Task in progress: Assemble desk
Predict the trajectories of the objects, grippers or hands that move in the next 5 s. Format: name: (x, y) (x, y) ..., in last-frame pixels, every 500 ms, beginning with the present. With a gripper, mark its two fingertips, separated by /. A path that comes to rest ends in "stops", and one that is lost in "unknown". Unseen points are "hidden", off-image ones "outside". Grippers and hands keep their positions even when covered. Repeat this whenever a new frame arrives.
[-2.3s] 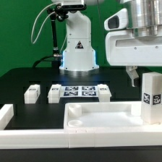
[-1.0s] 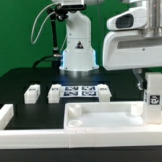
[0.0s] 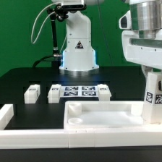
gripper: (153, 86)/outside (143, 86)/outside (138, 89)/outside (137, 93)/(161, 89) (143, 91)/(157, 90) (146, 90)/(159, 92) (152, 89)/(158, 93) (154, 90)/(157, 94) (155, 89)/(158, 96) (159, 69)/outside (160, 69)/outside

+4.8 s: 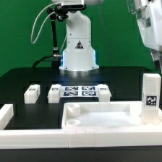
gripper: (160, 69)/outside (156, 70)/outside (144, 67)/(160, 69) (138, 72)/outside (120, 83)/(146, 82) (110, 90)/(136, 87) (104, 92)/(128, 90) (102, 88)/(125, 86) (94, 90)/(117, 89) (94, 96)/(117, 95) (92, 97)/(114, 97)

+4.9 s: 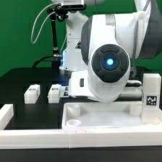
white desk leg: hidden hidden hidden hidden (97, 76) (94, 71) (84, 72) (71, 79) (70, 86) (72, 89) (69, 91)
gripper: (92, 97)/(114, 97) (97, 97)/(109, 97) (98, 97)/(108, 97) (93, 76)/(103, 76) (92, 78)/(103, 78) (83, 61)/(97, 59) (76, 63)/(90, 62) (61, 59)/(76, 58) (65, 66)/(80, 67) (65, 70)/(80, 70) (63, 74)/(77, 75)

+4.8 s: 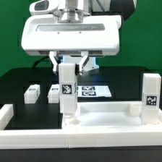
white desk leg: (68, 91) (71, 92) (73, 93) (75, 95) (75, 96) stops
gripper: (60, 73)/(74, 74) (64, 74)/(79, 75) (65, 75)/(80, 75) (68, 78)/(82, 79) (68, 80)/(82, 81) (61, 81)/(90, 82) (59, 82)/(91, 84) (57, 76)/(89, 74) (62, 83)/(95, 80) (65, 85)/(86, 84) (65, 85)/(77, 86)

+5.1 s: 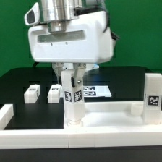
white desk leg: (153, 99) (153, 99) (153, 99) (153, 99) (153, 99) (151, 99) (150, 98) (150, 98) (152, 98) stops
white desk leg: (73, 97) (72, 97) (70, 97) (68, 97) (67, 98) (67, 98) (67, 98) (71, 98) (75, 97) stops
gripper: (65, 85)/(75, 86) (67, 84)/(67, 86) (65, 83)/(79, 87) (60, 85)/(86, 86) (50, 87)/(81, 86) (51, 86)/(79, 85) (60, 85)/(72, 85) (70, 85)/(77, 87) (78, 86)/(79, 88) (72, 84)/(87, 86) (67, 85)/(93, 86)

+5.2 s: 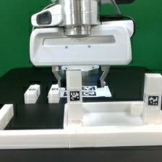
gripper: (65, 87)/(96, 87) (70, 87)/(88, 88) (72, 88)/(83, 89) (76, 88)/(78, 90) (72, 87)/(85, 90) (65, 89)/(91, 89) (59, 87)/(89, 85) (68, 86)/(81, 86) (74, 86)/(82, 88) (85, 88)/(84, 90) (76, 86)/(92, 88)

